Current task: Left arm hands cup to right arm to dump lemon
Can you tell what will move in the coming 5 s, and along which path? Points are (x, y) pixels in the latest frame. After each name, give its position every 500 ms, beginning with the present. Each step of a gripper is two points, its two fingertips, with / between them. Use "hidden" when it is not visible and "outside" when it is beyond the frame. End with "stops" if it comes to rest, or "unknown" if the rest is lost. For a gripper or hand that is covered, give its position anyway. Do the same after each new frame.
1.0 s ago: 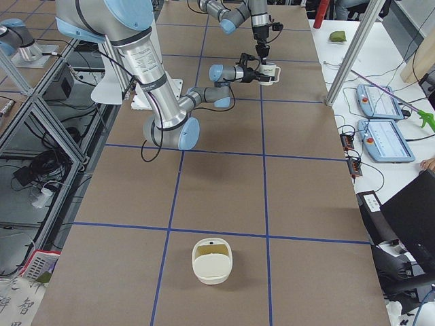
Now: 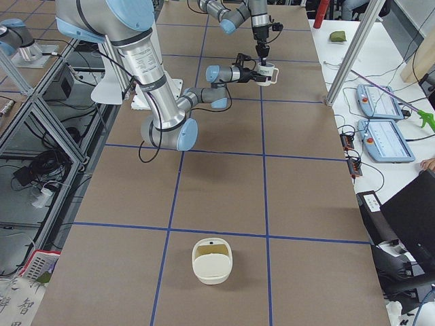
white mug: (266, 75) (267, 74) (267, 74) (268, 74) (269, 73) (270, 72) (271, 66) (269, 58) (260, 50) (251, 42) (247, 38)
robot's left gripper: (264, 65)/(264, 65) (264, 65)/(264, 65) (264, 65)/(264, 65) (264, 65)/(264, 65) (264, 65)/(264, 65) (266, 64)/(266, 64) (270, 58)/(270, 58) (270, 48)/(270, 49) (262, 37)/(263, 37) (251, 31)/(251, 32) (245, 29)/(245, 30)
robot's right gripper: (261, 74)/(270, 78) (260, 74)/(269, 78) (260, 74)/(269, 79) (261, 75)/(269, 79) (256, 73)/(265, 78) (251, 74)/(260, 79) (265, 75)/(273, 80) (285, 83)/(294, 91) (299, 97)/(308, 108) (301, 108)/(310, 121) (303, 115)/(313, 131)

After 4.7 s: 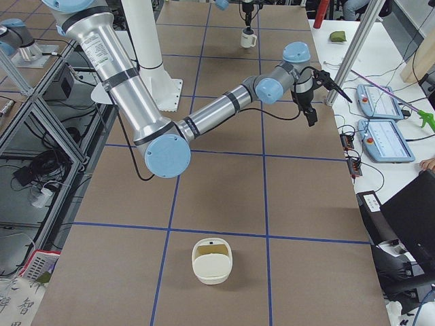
robot's left gripper: (248, 30)/(248, 31) (245, 29)/(244, 29) (247, 22)/(245, 26) outside/(249, 5) outside stops
robot's right gripper: (302, 112)/(311, 126) (306, 116)/(315, 134) (308, 136)/(317, 156) (296, 173)/(305, 195) (275, 199)/(280, 222) (273, 198)/(279, 222) (265, 193)/(271, 216) (258, 198)/(263, 221) (247, 208)/(251, 231) (240, 216)/(242, 239) (240, 214)/(244, 237)

